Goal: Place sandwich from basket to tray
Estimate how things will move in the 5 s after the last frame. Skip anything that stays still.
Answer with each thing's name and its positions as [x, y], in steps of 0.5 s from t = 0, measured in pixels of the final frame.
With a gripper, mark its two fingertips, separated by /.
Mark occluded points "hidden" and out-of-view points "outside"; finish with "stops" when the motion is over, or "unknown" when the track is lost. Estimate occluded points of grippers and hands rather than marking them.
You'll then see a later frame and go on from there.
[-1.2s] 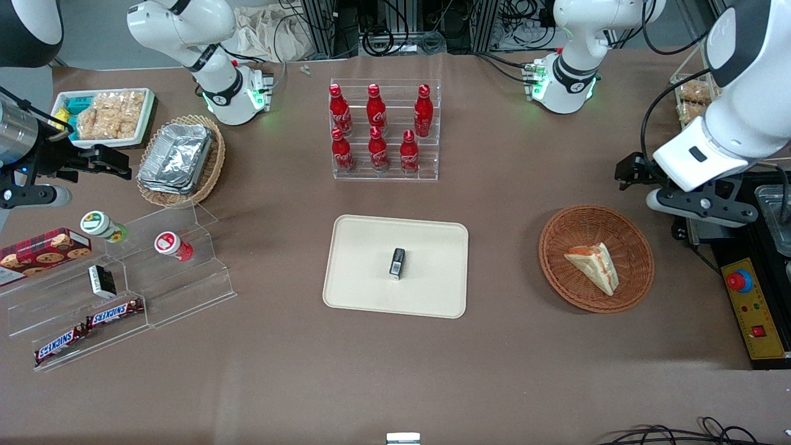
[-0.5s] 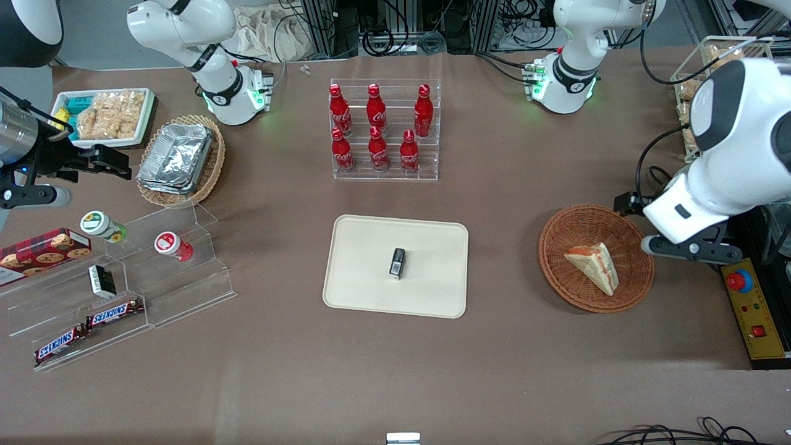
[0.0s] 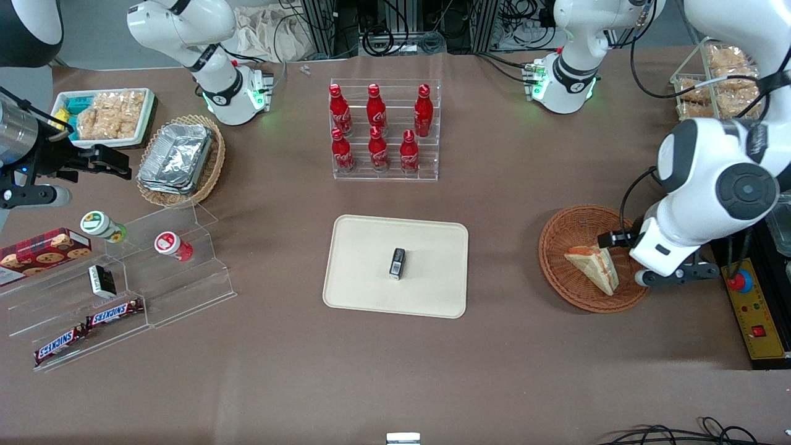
wrapped triangular sandwich: [595, 266] [595, 266] [595, 266] [596, 267] [600, 272] [546, 273] [491, 275] [449, 276] stops
gripper: [606, 250]/[647, 244] [588, 265]/[617, 249] [588, 262]/[615, 245] [589, 268]/[600, 257] [599, 270]/[607, 263] [600, 238]/[607, 233] [477, 244]/[486, 243] [444, 266]/[451, 267] [446, 267]/[455, 268] [436, 274]/[468, 276] [490, 276]/[531, 273]

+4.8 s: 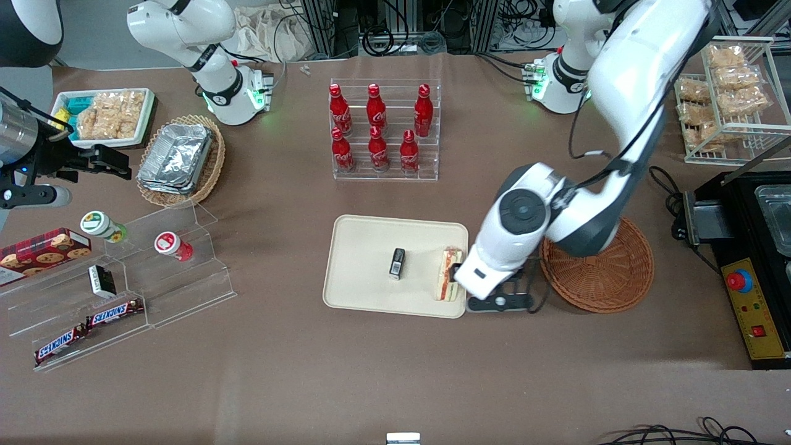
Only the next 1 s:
gripper: [460, 287]/[499, 285] [547, 252]/[592, 253] [599, 216]/[646, 221]

